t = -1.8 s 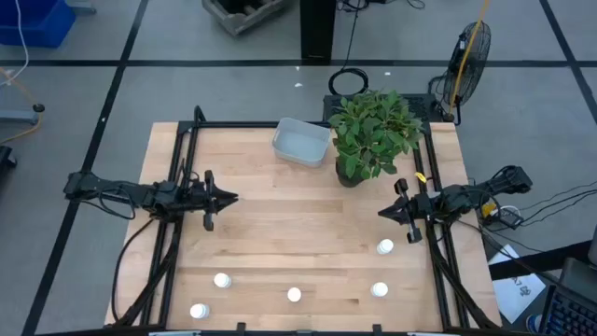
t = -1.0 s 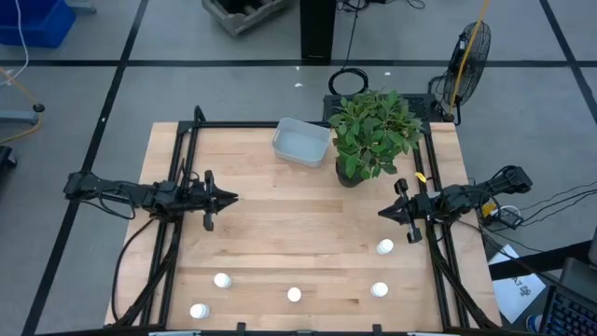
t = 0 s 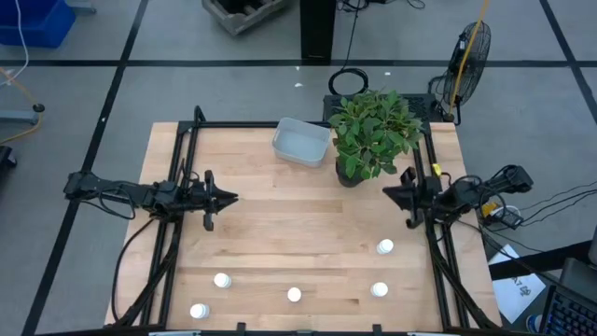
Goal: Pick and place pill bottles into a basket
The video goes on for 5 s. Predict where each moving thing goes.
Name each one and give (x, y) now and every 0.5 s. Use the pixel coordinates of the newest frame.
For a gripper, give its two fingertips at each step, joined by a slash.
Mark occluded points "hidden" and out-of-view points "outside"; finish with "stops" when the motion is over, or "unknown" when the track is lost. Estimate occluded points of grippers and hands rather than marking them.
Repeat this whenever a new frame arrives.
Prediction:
robot's right gripper: (383, 190)/(383, 190) (382, 220)/(382, 220) (387, 250)/(382, 238) (401, 261)/(398, 250) (403, 261)/(404, 251) (395, 257)/(396, 246) (393, 255)/(394, 244) (390, 260)/(391, 250) (385, 254)/(388, 244) (383, 256)/(386, 245) (371, 258)/(375, 245)

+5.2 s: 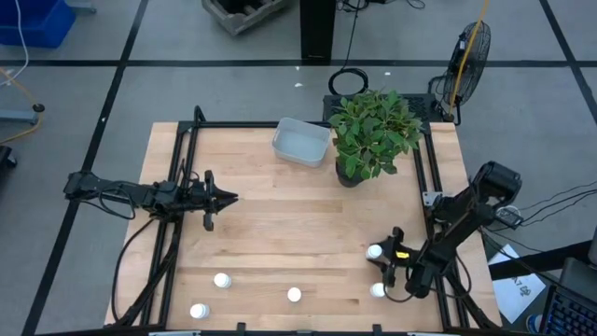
white pill bottle: (373, 253) (373, 250) (356, 238) (340, 225) (322, 223) (304, 226) stops
robot's left gripper: (239, 197)/(239, 200) (239, 197)/(239, 200) (239, 197)/(239, 200) (238, 194)/(239, 197) (237, 188)/(238, 191) (236, 187)/(237, 190) (243, 196)/(243, 198) (271, 210)/(270, 214) (291, 218)/(290, 228) (300, 217)/(301, 239) (305, 217)/(306, 235)
robot's right gripper: (367, 258)/(370, 246) (367, 255)/(370, 245) (359, 243)/(362, 233) (334, 227)/(337, 216) (305, 232)/(308, 221) (290, 231)/(293, 221) stops

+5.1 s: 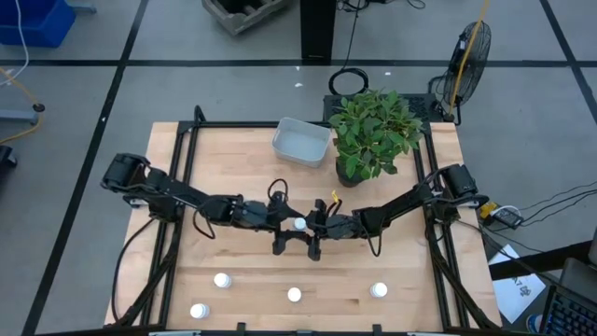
white pill bottle: (299, 226) (299, 227) (299, 227) (297, 221) (293, 211) (293, 179) (293, 138) (314, 133) (313, 133) (312, 133) (310, 139)
robot's left gripper: (304, 218)/(306, 233) (304, 221)/(305, 233) (304, 222)/(305, 233) (303, 218)/(304, 227) (298, 204)/(301, 215) (296, 164)/(301, 172) (296, 132)/(302, 138) (317, 128)/(322, 134) (315, 128)/(320, 133) (314, 129)/(319, 134) (311, 135)/(316, 141)
robot's right gripper: (291, 232)/(293, 222) (291, 233)/(293, 223) (290, 233)/(293, 223) (293, 239)/(295, 225) (308, 257)/(308, 241) (331, 265)/(332, 250) (349, 260)/(350, 245) stops

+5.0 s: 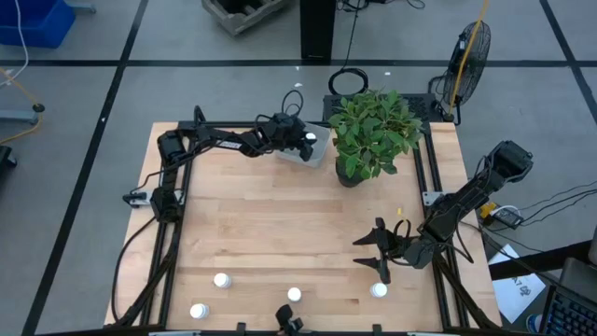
robot's left gripper: (311, 135)/(316, 141) (306, 138)/(311, 144) (304, 141)/(312, 151) (307, 135)/(314, 145) (319, 167)/(322, 178) (329, 184)/(331, 195) (331, 185)/(333, 196) (332, 188)/(334, 199) stops
robot's right gripper: (353, 259)/(353, 244) (353, 259)/(353, 244) (353, 259)/(353, 244) (353, 259)/(353, 244) (363, 275)/(359, 259) (397, 289)/(388, 274) (404, 292)/(399, 277) (391, 298)/(388, 284) (385, 302)/(381, 287) (375, 300)/(372, 285) (369, 293)/(368, 283)

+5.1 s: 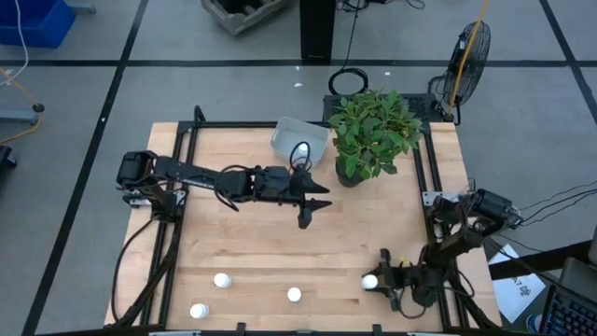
white pill bottle: (369, 282) (358, 273) (351, 259) (336, 240) (329, 235) (323, 233) stops
robot's left gripper: (330, 192)/(332, 203) (328, 209)/(329, 220) (323, 222)/(322, 235) (320, 223)/(319, 244) (324, 218)/(324, 238) (324, 220)/(324, 239) (328, 219)/(327, 241) (328, 226)/(327, 248) (332, 222)/(331, 244) (332, 226)/(331, 242) (331, 227)/(331, 240)
robot's right gripper: (365, 290)/(364, 279) (354, 281)/(353, 271) (351, 268)/(351, 258) (338, 247)/(338, 238) (328, 243)/(328, 233) (321, 241)/(321, 230) (315, 243)/(314, 232) stops

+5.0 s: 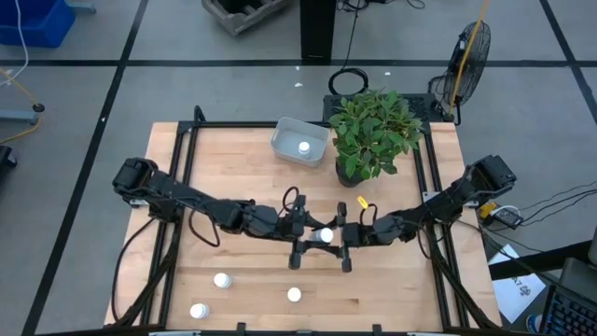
white pill bottle: (323, 235) (320, 224) (316, 208) (310, 172) (302, 138) (289, 128) (288, 129) (292, 133) stops
robot's left gripper: (331, 227)/(331, 240) (329, 217)/(329, 229) (318, 196)/(321, 206) (315, 161)/(321, 170) (303, 129)/(310, 135) (288, 123)/(294, 129) (289, 125)/(295, 130) (296, 127)/(302, 133) (292, 128)/(298, 133) (294, 129)/(301, 135) (294, 129)/(302, 136)
robot's right gripper: (313, 246)/(312, 232) (316, 250)/(317, 228) (331, 257)/(331, 237) (339, 263)/(339, 244) (340, 262)/(341, 242) (338, 258)/(339, 238) (337, 256)/(339, 237) stops

